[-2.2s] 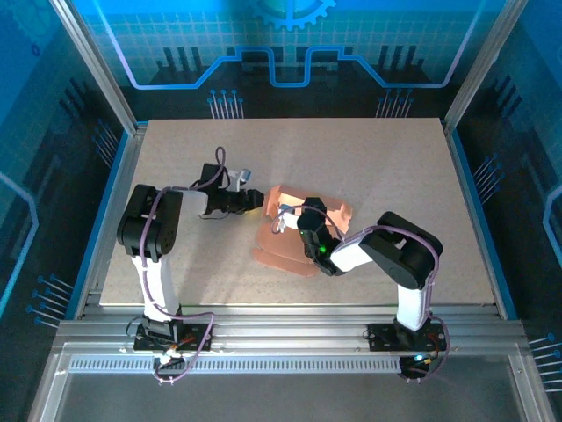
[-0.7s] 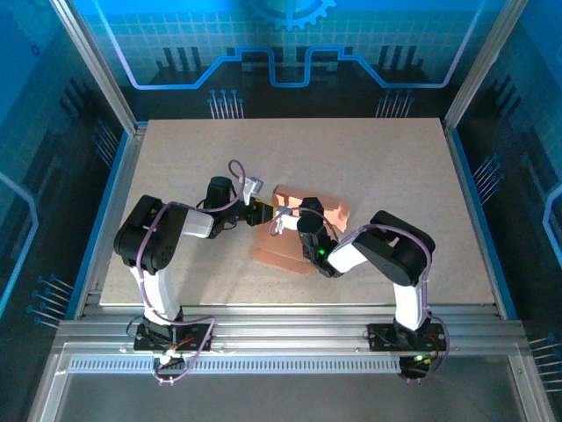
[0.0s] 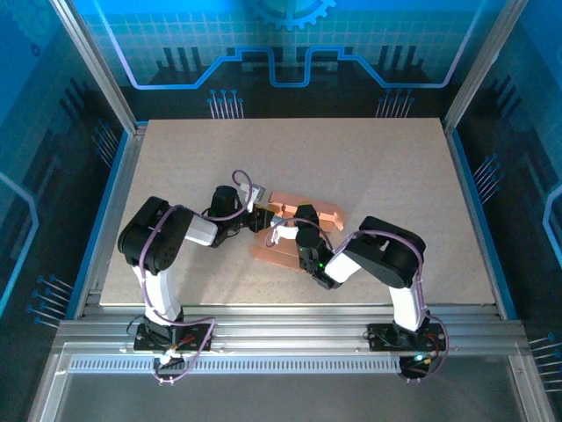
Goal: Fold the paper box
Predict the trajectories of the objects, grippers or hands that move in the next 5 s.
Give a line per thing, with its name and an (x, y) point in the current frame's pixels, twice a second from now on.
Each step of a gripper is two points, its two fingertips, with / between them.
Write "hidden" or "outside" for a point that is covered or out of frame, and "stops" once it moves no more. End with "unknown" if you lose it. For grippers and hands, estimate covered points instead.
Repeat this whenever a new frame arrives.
robot's left gripper: (269, 211)/(276, 214) (269, 210)/(275, 214) (271, 209)/(277, 212) (272, 208)/(279, 211) (274, 206)/(277, 207) (273, 205)/(278, 207) (276, 204)/(277, 205) (277, 205)/(278, 205) (276, 203)/(277, 203) (280, 200)/(280, 200) (289, 204)/(289, 204)
robot's right gripper: (305, 202)/(305, 202) (303, 204)/(303, 204) (304, 205)/(304, 205) (304, 206)/(304, 205) (304, 206)/(305, 206) (303, 207)/(303, 207) (302, 207)/(302, 207) (297, 216)/(300, 205) (297, 237)/(312, 211) (301, 183)/(329, 170) (330, 177)/(343, 184)

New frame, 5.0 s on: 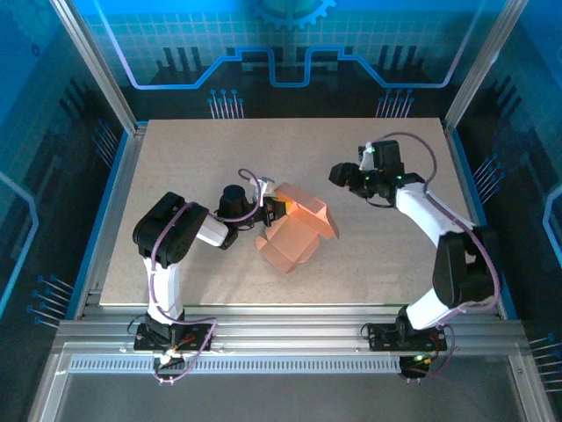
pink paper box: (297, 224) (299, 219) (296, 217) (293, 216) (290, 212) (287, 198) (281, 190) (271, 207) (267, 216) stops
robot's left gripper: (289, 204)/(289, 204) (293, 197)/(293, 198) (291, 199)/(291, 199) (289, 201)/(290, 201) (285, 195)/(285, 195) (270, 190)/(271, 190) (257, 177)/(257, 177) (237, 210)/(237, 210) (234, 210)/(242, 212) (228, 193)/(255, 199) (191, 189)/(226, 189)
robot's right gripper: (330, 176)/(344, 183) (304, 190)/(311, 194) (297, 193)/(303, 196) (298, 194)/(305, 198) (314, 187)/(327, 195) (338, 178)/(356, 186) (341, 188)/(360, 194) (346, 187)/(365, 194) (347, 184)/(366, 191) (345, 181)/(365, 189) (329, 185)/(351, 191)

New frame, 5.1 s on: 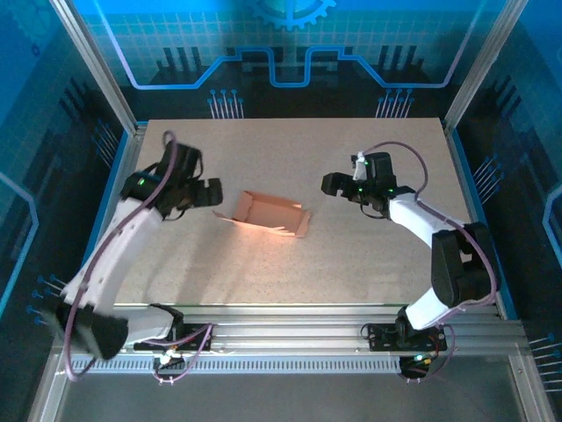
pink paper box: (267, 215) (267, 215) (274, 213) (282, 207) (290, 204) (295, 203) (293, 202) (297, 203) (299, 203) (295, 203) (295, 193)
robot's left gripper: (180, 196)/(214, 193) (201, 253)/(213, 245) (232, 233)/(239, 228) (246, 205)/(253, 201) (268, 185)/(276, 181) (276, 187)/(286, 183) (260, 194)/(270, 189) (249, 191)/(259, 185) (248, 197)/(259, 191) (249, 197)/(260, 191) (241, 201)/(258, 193)
robot's right gripper: (324, 184)/(345, 189) (297, 179)/(318, 182) (292, 187)/(304, 190) (308, 206)/(318, 209) (319, 205)/(335, 206) (316, 188)/(328, 179) (314, 192)/(319, 184) (319, 192)/(320, 190) (319, 194)/(320, 192) (315, 194)/(316, 193) (323, 190)/(324, 189)

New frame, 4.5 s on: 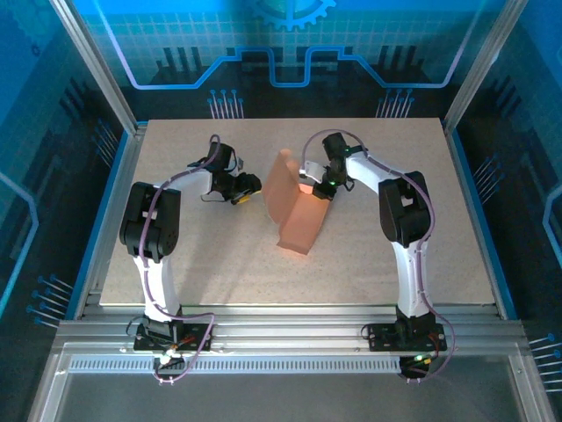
robot's left gripper: (249, 197)/(260, 191) (240, 201)/(258, 192) (251, 193)/(272, 200) (287, 226)/(295, 244) (293, 236)/(297, 245) (294, 241)/(295, 243) (298, 241)/(299, 242) stops
robot's right gripper: (315, 194)/(316, 193) (324, 189)/(324, 189) (327, 201)/(328, 201) (329, 222)/(330, 222) (327, 223)/(329, 223) (327, 222)/(328, 222) (327, 222)/(331, 221) (324, 220)/(334, 217) (328, 212)/(331, 211) stops

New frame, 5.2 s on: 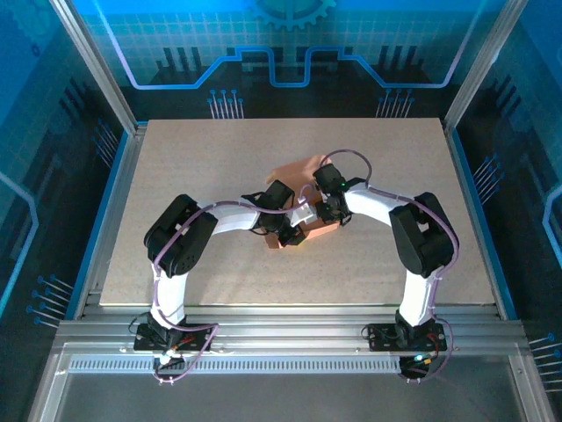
robot's left gripper: (303, 240)/(303, 240) (303, 240)/(303, 240) (303, 239)/(303, 240) (303, 240)/(303, 240) (304, 239)/(304, 239) (296, 235)/(299, 239) (283, 231)/(296, 246) (226, 205)/(248, 210) (207, 211)/(228, 202) (220, 217)/(233, 210) (240, 201)/(253, 198)

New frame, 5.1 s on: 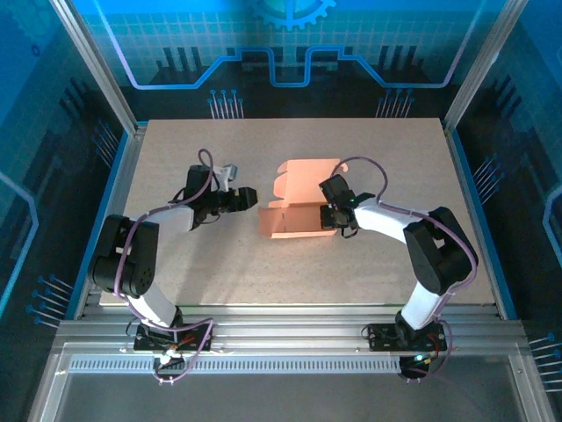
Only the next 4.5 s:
robot's left gripper: (245, 198)/(258, 196) (267, 191)/(275, 194) (271, 199)/(277, 200) (271, 200)/(283, 200) (254, 192)/(275, 193) (264, 204)/(279, 199) (269, 200)/(281, 198) (272, 197)/(279, 197) (273, 205)/(277, 206) (276, 207)/(277, 207)

